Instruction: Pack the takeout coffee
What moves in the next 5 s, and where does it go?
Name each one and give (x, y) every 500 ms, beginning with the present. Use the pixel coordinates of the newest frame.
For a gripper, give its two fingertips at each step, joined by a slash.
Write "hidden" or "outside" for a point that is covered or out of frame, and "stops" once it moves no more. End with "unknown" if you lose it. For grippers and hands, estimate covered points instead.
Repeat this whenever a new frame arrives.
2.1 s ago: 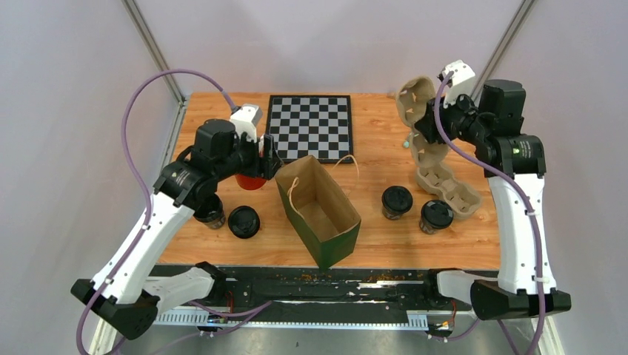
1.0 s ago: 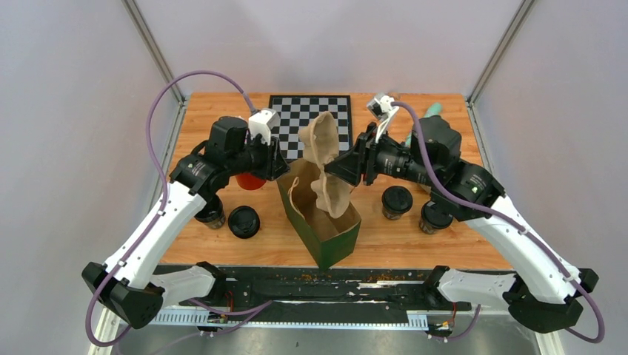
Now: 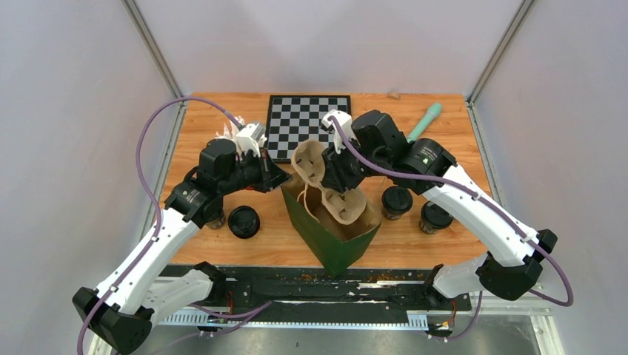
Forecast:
brown pulp cup carrier: (328, 181) (325, 193) (315, 177) (313, 173) (319, 181) (322, 186) (328, 178) (332, 174) stops
robot's left gripper: (290, 175)/(290, 175) (287, 174)/(287, 174) (277, 173)/(277, 173) (278, 166)/(278, 166) (276, 168)/(276, 168) (276, 169)/(280, 169) (281, 154)/(289, 156) (300, 156)/(309, 161) (310, 162)/(317, 168) (317, 168)/(317, 168) (315, 163)/(315, 163)
robot's right gripper: (324, 183)/(331, 176) (322, 194)/(329, 187) (312, 178)/(320, 170) (311, 173)/(318, 165) (315, 181)/(323, 175) (318, 187)/(325, 182) (327, 176)/(335, 170) (330, 173)/(338, 168) (329, 172)/(337, 166) (327, 172)/(334, 166) (325, 168)/(334, 161)

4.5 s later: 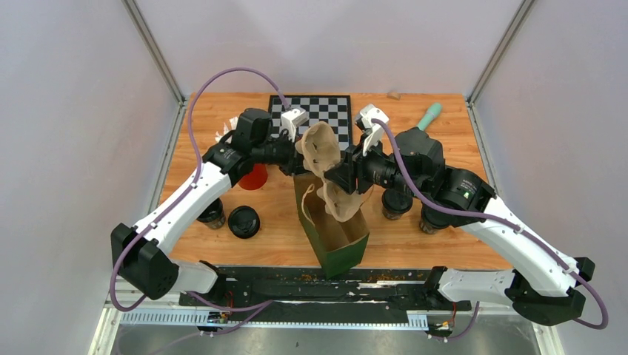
brown pulp cup carrier: (330, 172) (334, 171) (338, 171) (340, 186) (339, 195) (339, 202) (338, 209) stops
green paper bag: (332, 221) (335, 216) (339, 211) stops
robot's left gripper: (317, 169)/(317, 169) (315, 163)/(315, 163) (312, 166)/(312, 166) (311, 166)/(311, 166) (309, 166)/(309, 166) (302, 162)/(306, 163) (298, 163)/(306, 166) (288, 165)/(303, 171) (277, 161)/(300, 170) (284, 161)/(305, 171) (290, 158)/(309, 167)
robot's right gripper: (327, 172)/(334, 166) (325, 168)/(333, 161) (334, 172)/(343, 165) (337, 190)/(346, 183) (337, 199)/(344, 192) (333, 205)/(341, 198) (332, 206)/(342, 196) (328, 197)/(342, 184) (322, 175)/(346, 153) (345, 166)/(376, 143) (346, 168)/(378, 147)

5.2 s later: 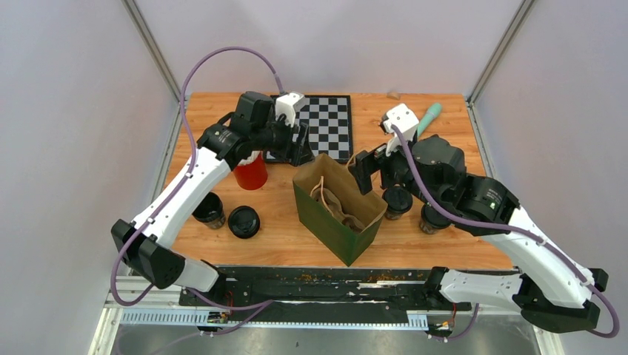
brown pulp cup carrier: (337, 210) (337, 210) (337, 210) (335, 204) (333, 198) (332, 193) stops
green paper bag: (339, 210) (339, 210) (339, 210) (337, 202) (335, 194) (334, 187) stops
robot's left gripper: (298, 150)/(314, 159) (305, 149)/(319, 156) (314, 165)/(315, 165) (314, 153)/(314, 153) (302, 154)/(306, 154) (286, 157)/(302, 158) (282, 155)/(299, 155) (283, 160)/(301, 160) (278, 144)/(297, 144) (272, 159)/(292, 158) (274, 160)/(295, 160)
robot's right gripper: (351, 166)/(383, 147) (356, 154)/(391, 137) (350, 162)/(384, 147) (352, 168)/(385, 156) (364, 166)/(399, 156) (388, 165)/(422, 163) (402, 167)/(431, 172) (401, 178)/(426, 183) (395, 176)/(418, 179) (394, 179)/(418, 179) (389, 190)/(415, 183)

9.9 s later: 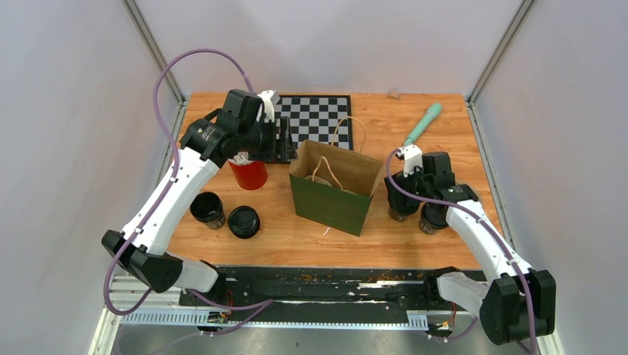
coffee cup with black lid: (402, 203) (403, 203) (403, 203) (403, 203) (403, 201) (399, 198) (396, 195) stops

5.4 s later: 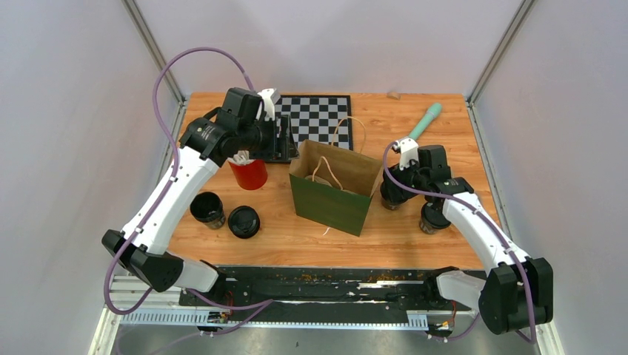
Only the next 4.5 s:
coffee cup with black lid: (394, 193) (394, 193) (394, 194) (395, 195) (401, 187) (413, 151) (392, 138) (351, 140) (334, 146) (328, 162)
robot's right gripper: (386, 191)/(406, 181) (384, 192)/(407, 181) (385, 192)/(406, 181) (385, 193)/(407, 182) (391, 184)/(415, 174) (407, 152)/(436, 141) (393, 136)/(422, 118) (345, 146)/(370, 124) (326, 151)/(345, 127) (321, 166)/(336, 140)

